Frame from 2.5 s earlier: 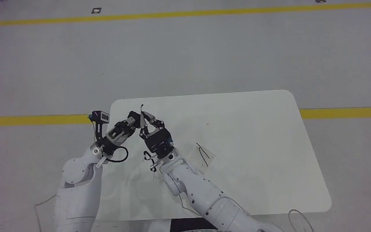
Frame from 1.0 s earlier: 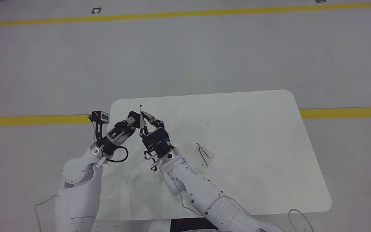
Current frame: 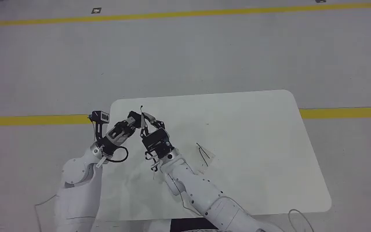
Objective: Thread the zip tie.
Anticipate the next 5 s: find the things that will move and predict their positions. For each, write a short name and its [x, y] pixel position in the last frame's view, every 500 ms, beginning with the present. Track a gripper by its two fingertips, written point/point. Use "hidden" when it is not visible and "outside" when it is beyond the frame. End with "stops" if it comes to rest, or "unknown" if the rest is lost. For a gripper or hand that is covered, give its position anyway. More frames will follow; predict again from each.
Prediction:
black zip tie: [141, 115] [142, 114] [140, 113] [136, 110] [134, 107] [134, 105] [131, 104] stops
black zip tie: [134, 120] [134, 120] [132, 119] [129, 118] [128, 118] stops
robot's left gripper: [138, 114]/[138, 114] [138, 114]/[138, 114] [138, 114]/[138, 113] [130, 109]/[129, 109] stops
robot's right gripper: [140, 113]/[140, 113] [134, 123]/[167, 107] [140, 123]/[179, 105] [148, 124]/[183, 102] [145, 124]/[178, 100] [142, 126]/[175, 102] [141, 125]/[175, 100] [140, 120]/[165, 101] [137, 122]/[157, 105] [135, 120]/[150, 107] [136, 117]/[145, 110]

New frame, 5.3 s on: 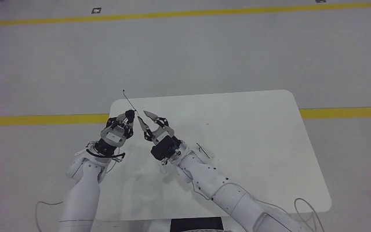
black zip tie: [130, 104] [130, 104] [131, 106] [143, 113] [149, 114] [149, 114] [148, 114] [148, 114] [151, 114] [157, 119] [161, 126]
black zip tie: [126, 117] [126, 117] [126, 117] [126, 117] [127, 116] [127, 116] [127, 116] [127, 116] [129, 117] [136, 121] [140, 126]
robot's left gripper: [132, 110]/[132, 110] [132, 110]/[132, 110] [132, 110]/[132, 110] [132, 110]/[132, 110] [132, 110]/[132, 110] [132, 110]/[132, 110] [132, 110]/[132, 110] [132, 110]/[132, 110] [132, 110]/[132, 110] [147, 120]/[147, 119] [147, 120]/[147, 120]
robot's right gripper: [136, 117]/[143, 110] [135, 117]/[143, 110] [138, 113]/[139, 113] [145, 114]/[145, 114] [151, 115]/[152, 115] [155, 114]/[158, 111] [169, 117]/[200, 96] [172, 116]/[203, 95] [191, 108]/[218, 91] stops

